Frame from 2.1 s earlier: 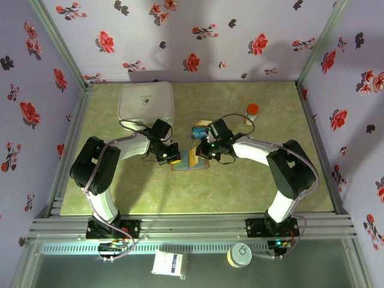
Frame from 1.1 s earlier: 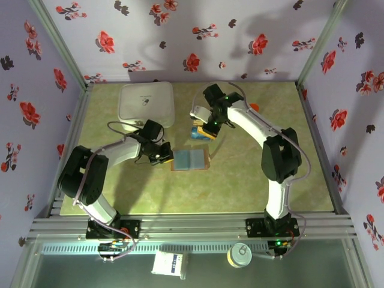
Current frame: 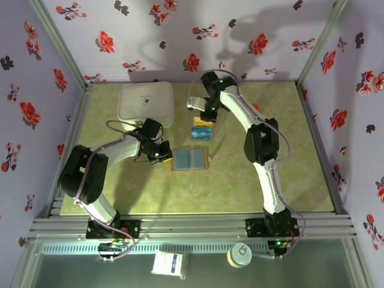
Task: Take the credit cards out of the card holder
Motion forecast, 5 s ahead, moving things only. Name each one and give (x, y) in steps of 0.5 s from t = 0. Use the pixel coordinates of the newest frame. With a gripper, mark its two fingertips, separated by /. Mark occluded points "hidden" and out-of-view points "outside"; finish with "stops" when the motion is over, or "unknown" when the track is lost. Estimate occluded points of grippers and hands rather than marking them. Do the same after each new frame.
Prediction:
robot's right gripper: (203, 120)/(203, 120) (202, 120)/(203, 117) (202, 123)/(204, 120) (193, 138)/(194, 138) (186, 146)/(189, 147) (183, 154)/(187, 154) (184, 158)/(187, 158) (184, 159)/(187, 160) (187, 159)/(190, 160) stops

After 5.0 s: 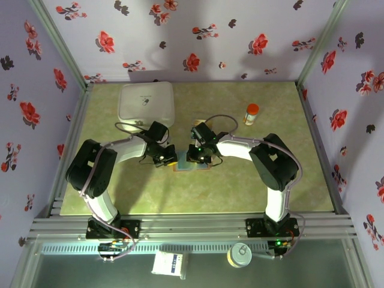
robot's left gripper: (176, 162)/(176, 162) (173, 162)/(173, 162) (173, 162)/(173, 162) (176, 152)/(176, 152) (179, 156)/(182, 155) (178, 157)/(182, 156) (179, 156)/(182, 155) (181, 156)/(183, 155) (190, 153)/(192, 152) (197, 155)/(201, 154) (195, 149)/(199, 148)
robot's right gripper: (189, 160)/(191, 161) (188, 160)/(191, 161) (190, 160)/(191, 160) (190, 159)/(191, 159) (190, 159)/(190, 159) (190, 159)/(190, 159) (190, 159)/(190, 159) (191, 156)/(192, 157) (198, 155)/(199, 155) (203, 154)/(204, 155) (203, 153)/(205, 154)

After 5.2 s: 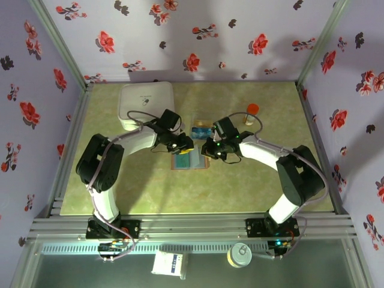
brown card holder: (190, 159) (190, 159) (189, 159) (189, 159) (188, 159) (192, 159) (196, 160) stops
teal credit card: (182, 158) (182, 158) (182, 158) (182, 158) (181, 158) (185, 159) (189, 159) stops
robot's left gripper: (189, 150)/(193, 149) (184, 153)/(188, 151) (183, 154)/(186, 152) (176, 159)/(178, 157) (176, 159)/(178, 158) (175, 159)/(178, 158) (175, 160)/(177, 159) (176, 160)/(177, 160) (183, 158)/(183, 158) stops
robot's right gripper: (202, 153)/(204, 154) (198, 153)/(201, 154) (196, 156)/(198, 156) (189, 156)/(189, 156) (197, 158)/(197, 158) (201, 160)/(203, 160) (210, 158)/(214, 159) (201, 153)/(204, 154) (194, 155)/(197, 156) (192, 156)/(195, 157) (192, 158)/(194, 158)

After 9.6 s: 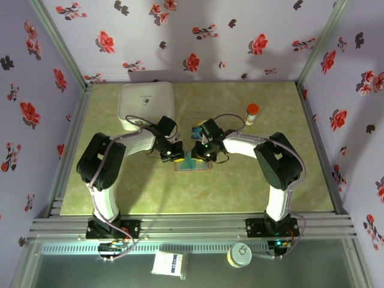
teal credit card: (189, 160) (188, 160) (188, 160) (188, 160) (188, 160) (188, 160) (191, 158) (193, 158) (195, 158) (198, 154) (200, 146)
robot's right gripper: (193, 157)/(197, 158) (191, 156)/(194, 157) (191, 156)/(194, 157) (191, 156)/(195, 158) (191, 157)/(193, 158) (191, 157)/(192, 157) (196, 154)/(196, 154) (199, 154)/(199, 154) (196, 155)/(197, 155) (196, 156)/(197, 156) (201, 144)/(201, 144)

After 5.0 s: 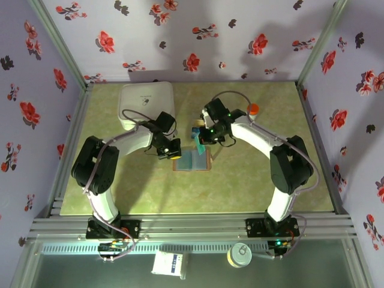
teal credit card: (200, 144) (203, 132) (207, 116) (205, 112) (203, 113) stops
robot's left gripper: (179, 157)/(179, 157) (172, 156)/(172, 156) (166, 157)/(166, 157) (166, 156)/(166, 156) (165, 157)/(165, 157) (165, 157)/(165, 157) (167, 155)/(167, 155) (172, 153)/(172, 153) (175, 158)/(175, 158) (174, 162)/(174, 162) (174, 163)/(174, 163)
robot's right gripper: (201, 143)/(201, 142) (204, 134)/(204, 134) (207, 115)/(207, 115) (205, 111)/(205, 111) (204, 112)/(204, 112) (204, 110)/(205, 107) (203, 111)/(204, 109) (197, 120)/(199, 120) (191, 147)/(194, 148) (188, 156)/(191, 156) (185, 159)/(188, 160)

